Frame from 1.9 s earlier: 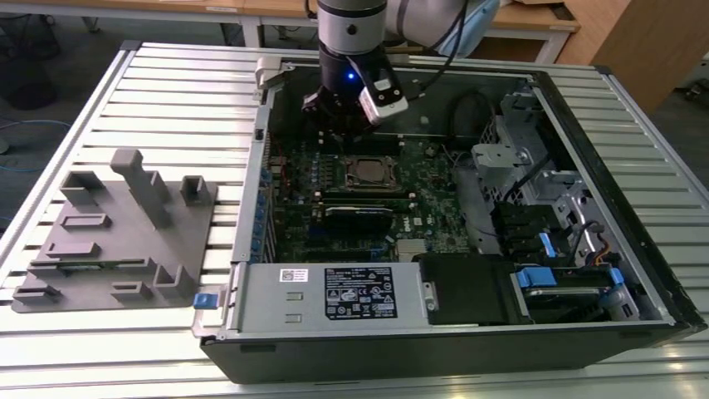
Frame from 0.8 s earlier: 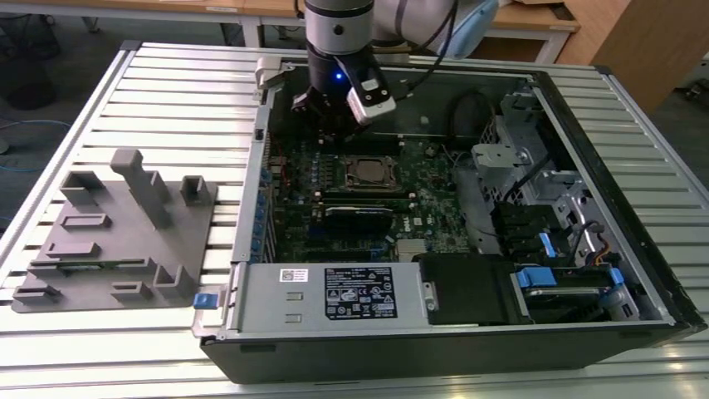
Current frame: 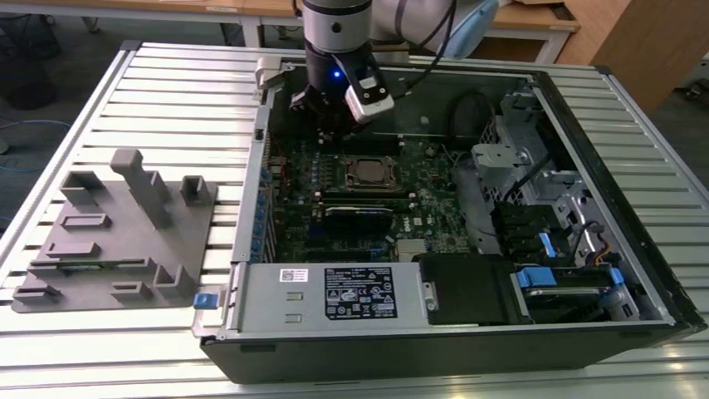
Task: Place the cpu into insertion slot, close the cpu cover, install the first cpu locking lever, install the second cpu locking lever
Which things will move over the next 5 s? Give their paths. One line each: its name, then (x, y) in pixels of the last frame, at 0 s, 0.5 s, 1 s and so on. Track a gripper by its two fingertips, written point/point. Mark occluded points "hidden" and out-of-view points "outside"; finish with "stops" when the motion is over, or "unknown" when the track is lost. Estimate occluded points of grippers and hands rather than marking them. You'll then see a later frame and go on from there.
gripper: (340, 160)/(339, 160) (340, 158)/(339, 158) (338, 158)/(338, 158) (335, 159)/(334, 159) (333, 158)/(333, 158) (333, 157)/(332, 157) (332, 154)/(331, 154) (328, 151)/(328, 151) (325, 150)/(325, 150) stops

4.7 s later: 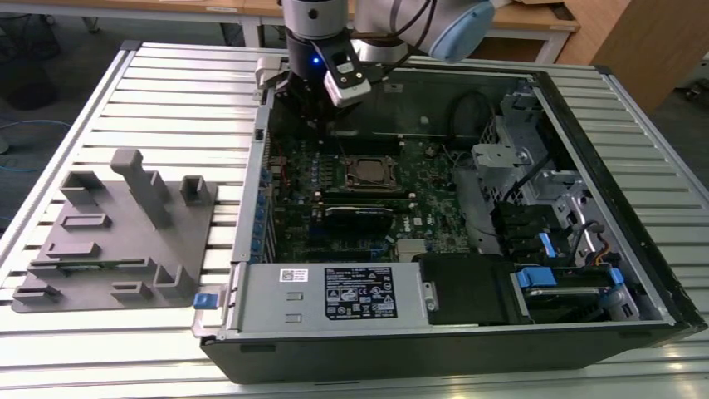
gripper: (325, 148)/(324, 148) (325, 146)/(324, 146) (325, 144)/(325, 144) (326, 143)/(326, 143) (327, 143)/(326, 143) (328, 139)/(328, 139) (328, 138)/(328, 138) (330, 140)/(329, 140) (333, 142)/(333, 142) (336, 140)/(336, 140) (341, 137)/(341, 137)

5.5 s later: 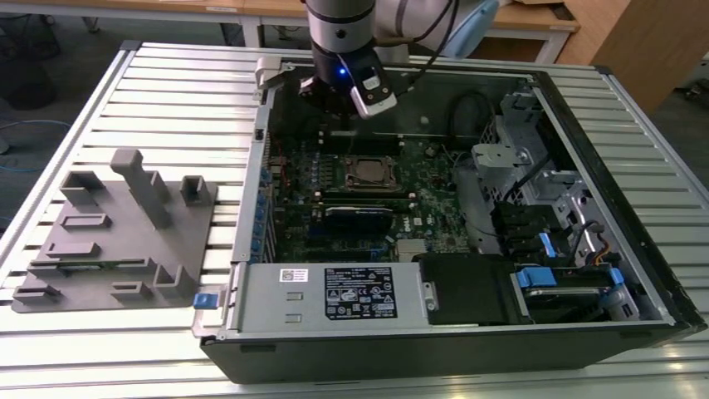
gripper: (346, 136)/(346, 136) (350, 136)/(350, 136) (351, 136)/(350, 136) (351, 136)/(351, 136) (354, 137)/(354, 137) (356, 137)/(356, 137) (357, 137)/(357, 137) (358, 137)/(358, 137) stops

